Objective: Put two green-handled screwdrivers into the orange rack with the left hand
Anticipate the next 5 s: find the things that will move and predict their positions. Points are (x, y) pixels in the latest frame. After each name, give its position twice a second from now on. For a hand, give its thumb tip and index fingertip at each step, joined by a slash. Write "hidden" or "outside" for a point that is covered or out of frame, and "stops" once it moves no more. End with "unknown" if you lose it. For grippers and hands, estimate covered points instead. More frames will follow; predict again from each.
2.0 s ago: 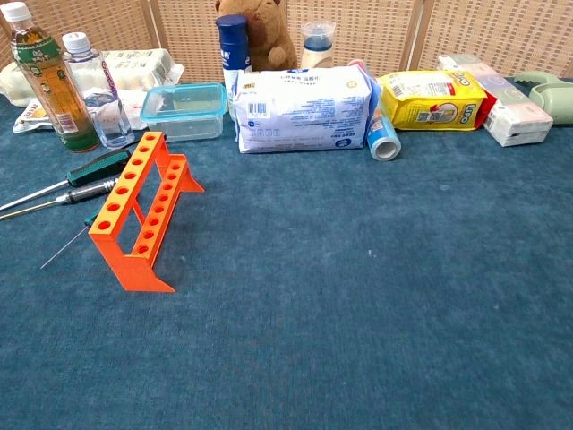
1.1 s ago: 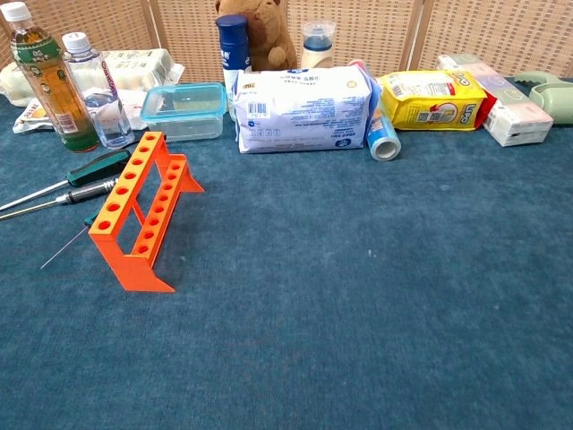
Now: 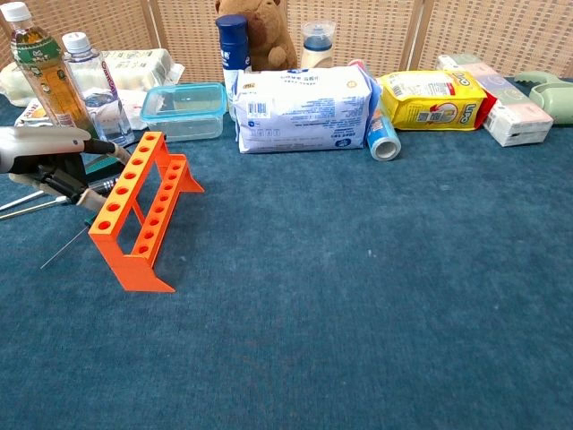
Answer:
left robot hand: (110, 209)/(132, 162) (120, 203)/(134, 170) (108, 215)/(123, 180) (107, 219)/(124, 184) (95, 222)/(115, 187) (108, 202)/(118, 171) (105, 215)/(120, 185) (92, 213)/(109, 185) (113, 208)/(128, 177) (107, 221)/(124, 187) (101, 219)/(118, 188)

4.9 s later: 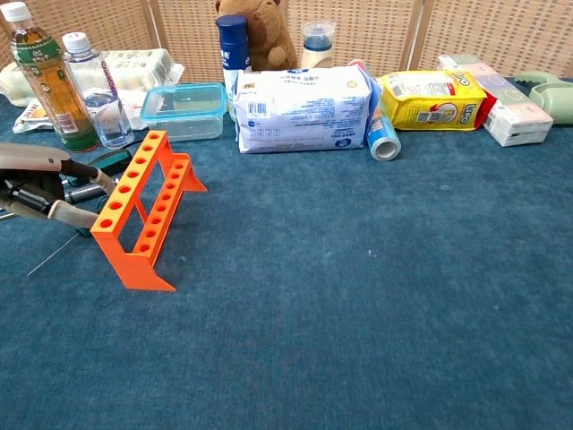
thin green-handled screwdriver: (81, 230) (81, 230) (72, 239) (56, 251) (47, 256) (47, 256) (46, 255) (46, 254) (43, 246) (38, 238) (37, 236)
left robot hand: (98, 222)/(116, 192) (113, 204)/(128, 175) (103, 219)/(119, 190) (82, 235)/(105, 207) (41, 267)/(86, 234) (23, 283)/(72, 250) (15, 280)/(63, 251) (4, 286)/(53, 257) (0, 283)/(36, 254) (0, 252)/(21, 211) (0, 243)/(40, 194)

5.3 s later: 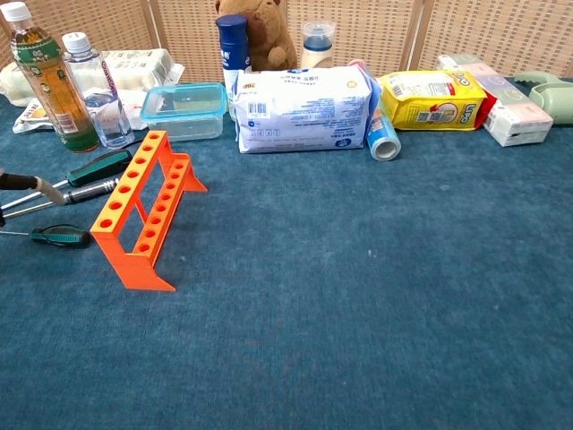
thin green-handled screwdriver: (37, 236) (37, 236) (37, 236) (37, 236) (31, 220) (20, 193) (2, 152) (0, 168) (10, 176) (28, 182) (43, 181)
left robot hand: (0, 251)/(63, 202) (38, 250)/(83, 218) (49, 247)/(88, 221) (59, 250)/(91, 228) (44, 230)/(74, 212) (21, 198)/(47, 179) (0, 148)/(0, 119) outside outside outside (0, 159)/(7, 132)

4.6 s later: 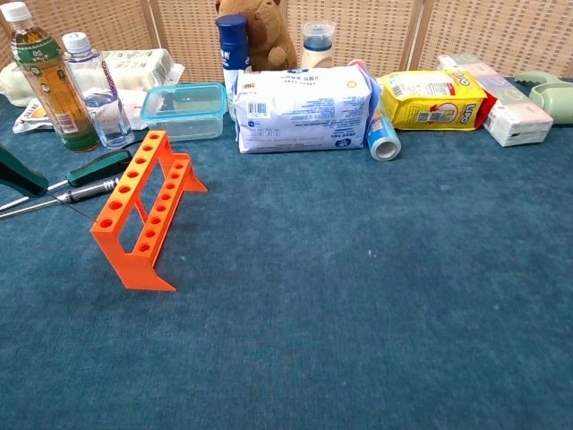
thin green-handled screwdriver: (32, 184) (46, 181) (65, 181) (85, 186) (102, 201) (104, 205) (99, 205) stops
left robot hand: outside (0, 159)/(7, 132) (20, 161)/(40, 132) (42, 166)/(72, 136) (60, 172)/(100, 140) (48, 149)/(108, 95) (16, 113)/(69, 41) (3, 113)/(34, 54) (22, 144)/(46, 96) (52, 167)/(70, 130) (75, 174)/(97, 144)

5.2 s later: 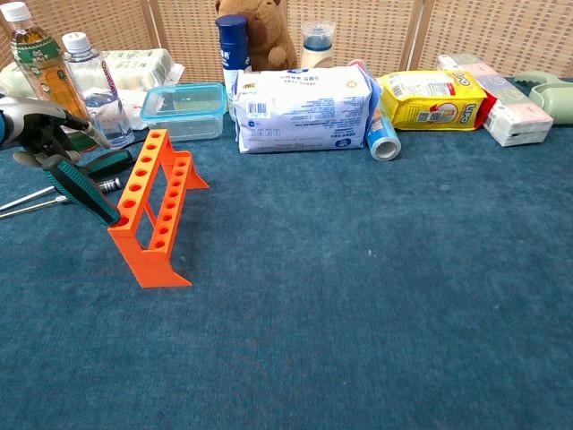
thick green-handled screwdriver: (74, 178) (75, 178) (75, 177) (76, 178) (88, 174) (92, 173) stops
left robot hand: (82, 175)/(107, 146) (97, 184)/(116, 150) (89, 176)/(107, 143) (95, 182)/(114, 152) (97, 172)/(120, 139) (85, 171)/(113, 133) (70, 179)/(100, 140) (78, 182)/(111, 154) (84, 183)/(112, 156) (98, 182)/(120, 158) (95, 176)/(118, 154)

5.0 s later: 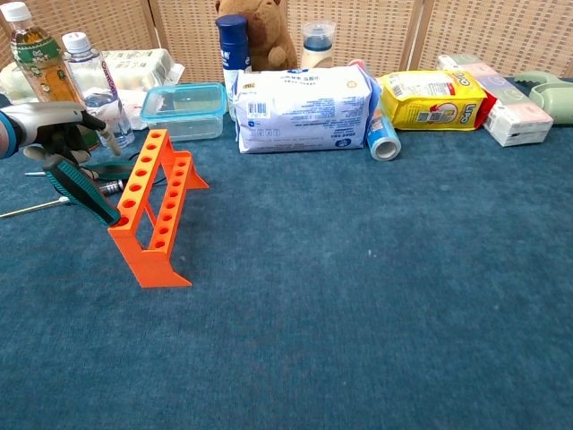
thick green-handled screwdriver: (92, 173) (92, 173) (92, 173) (92, 169) (86, 147) (66, 100) (57, 70) (60, 51) (56, 64) (54, 83) (63, 84)
left robot hand: (95, 176)/(118, 154) (98, 175)/(119, 158) (102, 181)/(121, 160) (103, 176)/(120, 156) (87, 148)/(107, 130) (49, 93)/(75, 79) (29, 46)/(61, 29) (15, 16)/(49, 6) (7, 17)/(45, 5) (5, 41)/(48, 18) (13, 47)/(56, 21)

